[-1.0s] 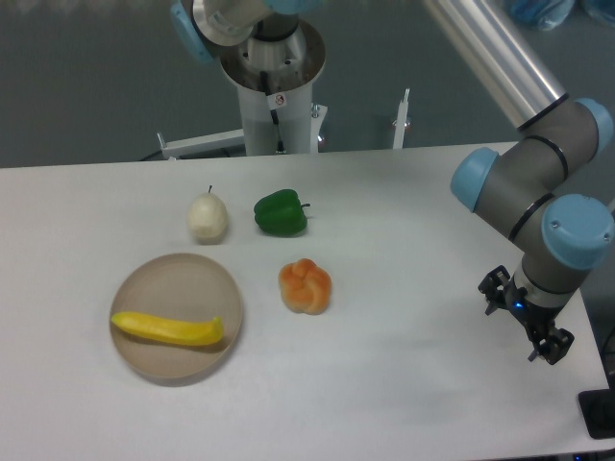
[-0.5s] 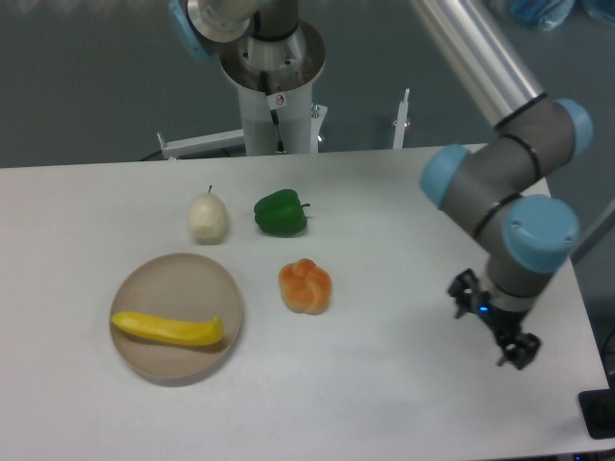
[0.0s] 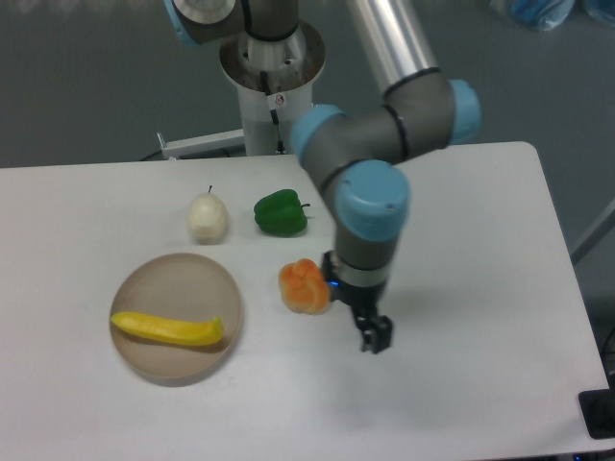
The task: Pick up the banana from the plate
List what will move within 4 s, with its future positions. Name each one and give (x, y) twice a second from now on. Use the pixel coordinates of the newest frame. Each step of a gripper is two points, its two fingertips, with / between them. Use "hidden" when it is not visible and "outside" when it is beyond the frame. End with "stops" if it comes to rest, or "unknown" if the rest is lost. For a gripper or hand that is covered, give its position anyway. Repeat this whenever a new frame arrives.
yellow banana: (167, 329) (167, 329) (167, 329) (167, 329) (167, 329) (163, 340) (183, 333) (292, 327) (401, 341)
gripper: (377, 346)/(346, 301) (285, 338)/(262, 291) (238, 341)/(224, 293) (208, 365)/(198, 318) (207, 351)/(199, 308) (203, 335)/(203, 335) (222, 325)/(222, 325) (334, 306)/(334, 306) (438, 326)/(438, 326)

